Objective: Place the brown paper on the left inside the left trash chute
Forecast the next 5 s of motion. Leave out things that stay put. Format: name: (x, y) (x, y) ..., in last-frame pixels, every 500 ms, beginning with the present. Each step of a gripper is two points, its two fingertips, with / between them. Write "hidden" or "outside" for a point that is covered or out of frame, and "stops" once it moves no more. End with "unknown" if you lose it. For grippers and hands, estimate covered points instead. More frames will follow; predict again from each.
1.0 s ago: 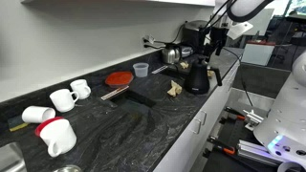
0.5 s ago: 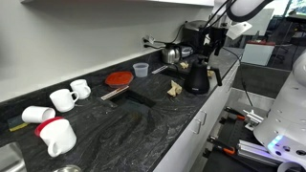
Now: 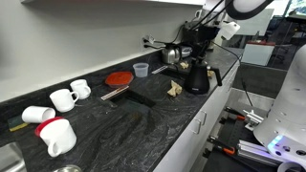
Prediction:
gripper: (200, 56)/(193, 63) (192, 57)/(186, 65) (192, 58)/(185, 65) (187, 62)/(177, 70) (183, 69)/(171, 76) (183, 68)/(171, 75) (186, 77)/(171, 81) (181, 82)/(165, 83) (180, 83)/(164, 84) (181, 87)/(166, 87) (177, 90)/(163, 90)

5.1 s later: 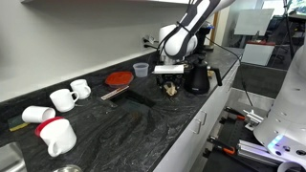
crumpled brown paper: (171, 89) (167, 91) (162, 90) (153, 86) (143, 86) (137, 92) (134, 99) (132, 104) hidden hidden hidden
gripper: (176, 91)/(163, 91) (170, 93)/(165, 93) (164, 95)/(163, 95) (151, 86)/(151, 86) (138, 87)/(138, 87) (133, 92)/(132, 92) (129, 99)/(129, 99) (131, 96)/(122, 98) (135, 87)/(118, 88) (148, 81)/(131, 80) (147, 82)/(130, 82)

